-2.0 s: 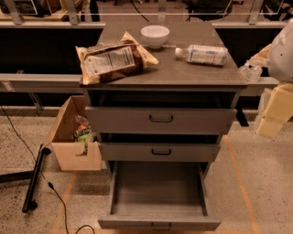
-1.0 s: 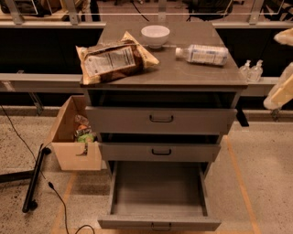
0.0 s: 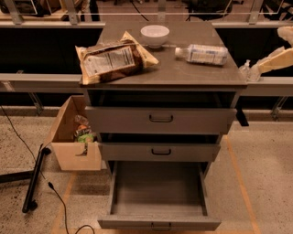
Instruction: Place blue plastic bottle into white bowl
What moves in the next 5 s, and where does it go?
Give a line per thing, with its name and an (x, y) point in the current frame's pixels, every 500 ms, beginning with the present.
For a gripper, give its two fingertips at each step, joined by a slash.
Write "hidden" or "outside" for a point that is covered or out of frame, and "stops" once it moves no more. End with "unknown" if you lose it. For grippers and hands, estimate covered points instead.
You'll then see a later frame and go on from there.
clear plastic bottle with blue and white label: (203, 55) (203, 55) (203, 55) (203, 55) (203, 55) (203, 55) (203, 55) (197, 54) (192, 53) stops
robot gripper: (251, 73)/(279, 31) (248, 70)/(277, 31) (244, 66)/(277, 35) (235, 62)/(269, 37) (225, 62)/(255, 43) (218, 64)/(245, 46) (211, 65)/(234, 48) (213, 59)/(223, 50) (220, 52)/(222, 49) (234, 43)/(236, 40) (263, 28)/(264, 26)

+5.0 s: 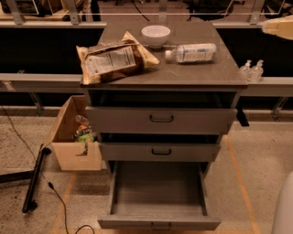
robot gripper: (263, 28)/(264, 26) (280, 19)/(282, 16) outside (270, 31)/(287, 15) (240, 39)/(271, 21) (219, 54)/(252, 27) (210, 69)/(240, 31) (216, 63)/(248, 26) (216, 61)/(247, 25) (213, 60)/(243, 25) (207, 59)/(235, 33)

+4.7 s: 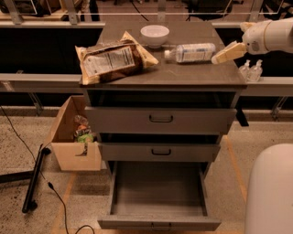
clear plastic bottle with blue and white label: (192, 53) (192, 53) (192, 53) (192, 53) (192, 53) (192, 53) (187, 53) (184, 51) (193, 49) (203, 47) (203, 44)
robot gripper: (212, 60)/(241, 26) (205, 59)/(232, 37) (199, 57)/(224, 43) (195, 56)/(220, 43) (192, 56)/(215, 44) (189, 57)/(211, 45) (190, 55)/(205, 45) (195, 50)/(203, 42) (204, 41)/(211, 34) (213, 32)/(220, 26) (212, 26)/(220, 21)

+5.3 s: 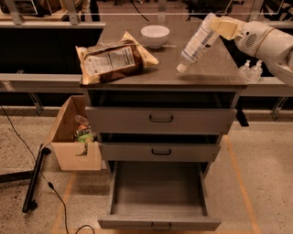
clear plastic bottle with blue and white label: (200, 42) (195, 30) (189, 21) (183, 12) (177, 8) (170, 6) (164, 7) (161, 13) (160, 17) (161, 20) (163, 25)
robot gripper: (208, 23)/(217, 18) (202, 12)/(212, 7) (195, 5)/(205, 2) (189, 1)/(198, 1) (180, 0)/(189, 0) (171, 0)/(180, 0) (163, 0)/(172, 0) (157, 0)/(167, 0) (155, 2)/(164, 0) (153, 6)/(165, 2) (147, 13)/(168, 7)

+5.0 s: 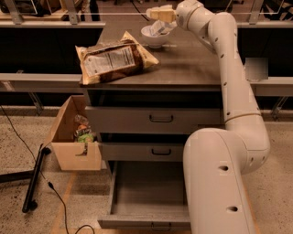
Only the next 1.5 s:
robot gripper: (147, 13)/(168, 7) (148, 13)/(169, 7) (166, 9)/(187, 3) (182, 4)/(204, 0)

